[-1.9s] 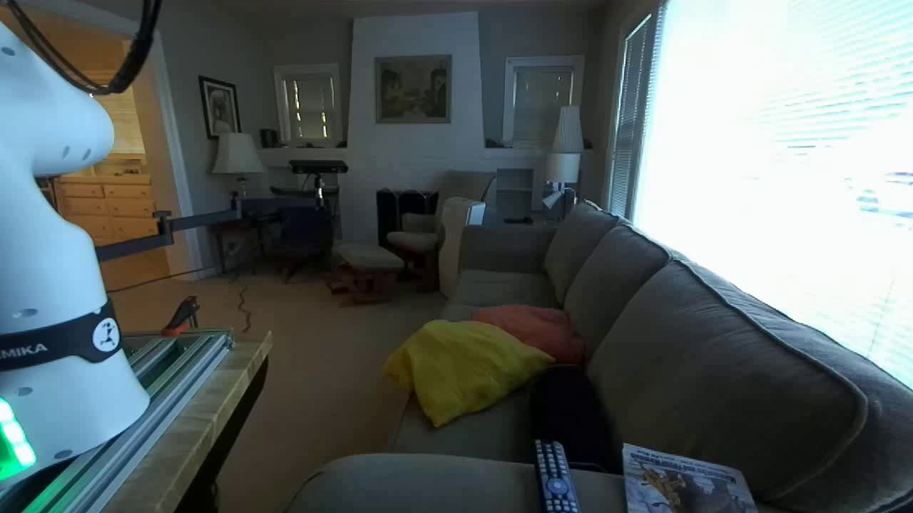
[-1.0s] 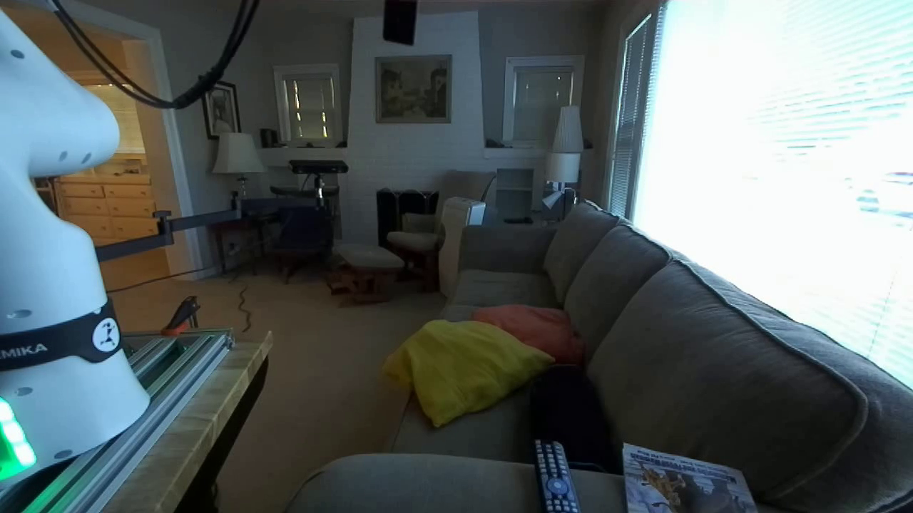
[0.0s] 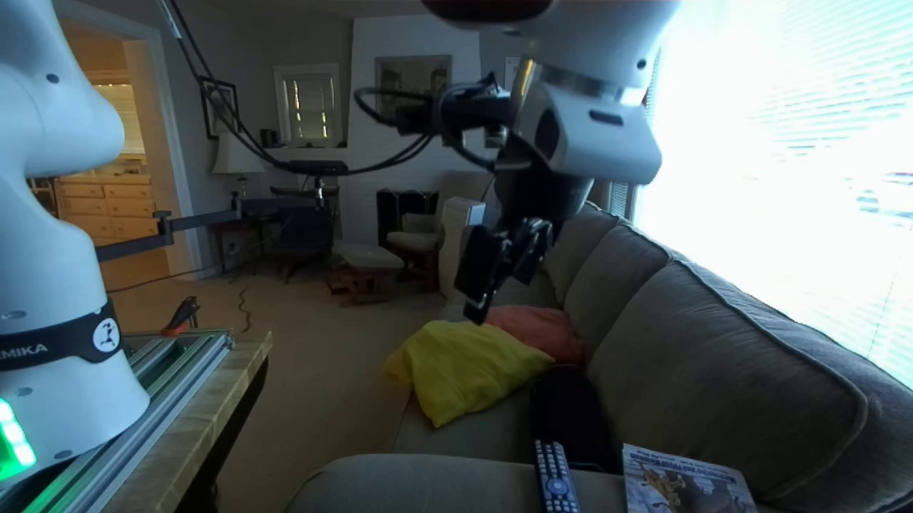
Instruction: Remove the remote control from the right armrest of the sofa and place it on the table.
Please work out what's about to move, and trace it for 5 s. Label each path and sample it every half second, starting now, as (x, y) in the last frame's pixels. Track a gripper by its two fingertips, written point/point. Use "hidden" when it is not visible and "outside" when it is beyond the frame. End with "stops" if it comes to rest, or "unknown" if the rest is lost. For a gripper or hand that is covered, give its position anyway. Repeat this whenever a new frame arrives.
black remote control: (558, 483) (558, 483) (558, 483) (558, 483) hidden hidden (548, 467) (515, 417) (523, 407) (567, 434) hidden
gripper: (473, 320)/(520, 286) (489, 380)/(549, 354) (525, 429)/(592, 417) (532, 478)/(598, 475) (530, 492)/(588, 493) (545, 493)/(580, 493) (514, 465)/(548, 459) (433, 399)/(470, 387) (459, 396)/(496, 386) (454, 403)/(491, 393) outside

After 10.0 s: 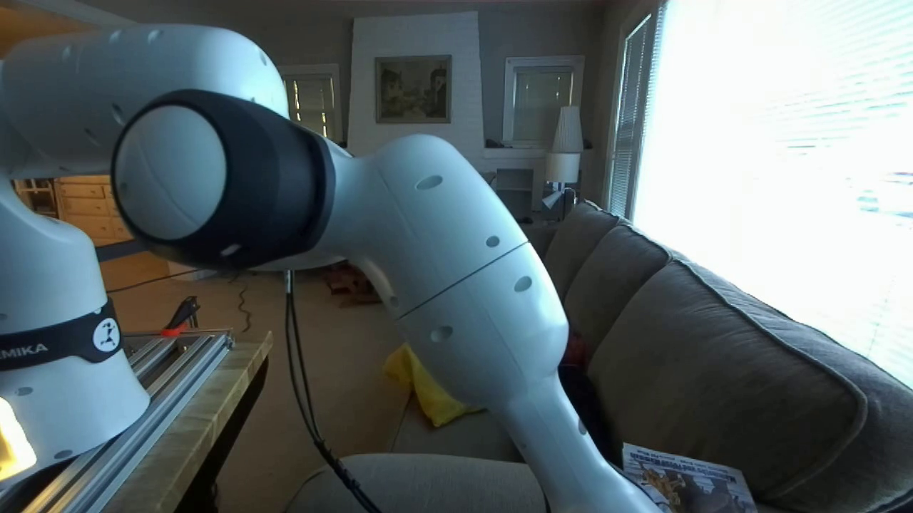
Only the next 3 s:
gripper: outside outside outside outside outside outside/(624, 488) (602, 360)/(564, 334)

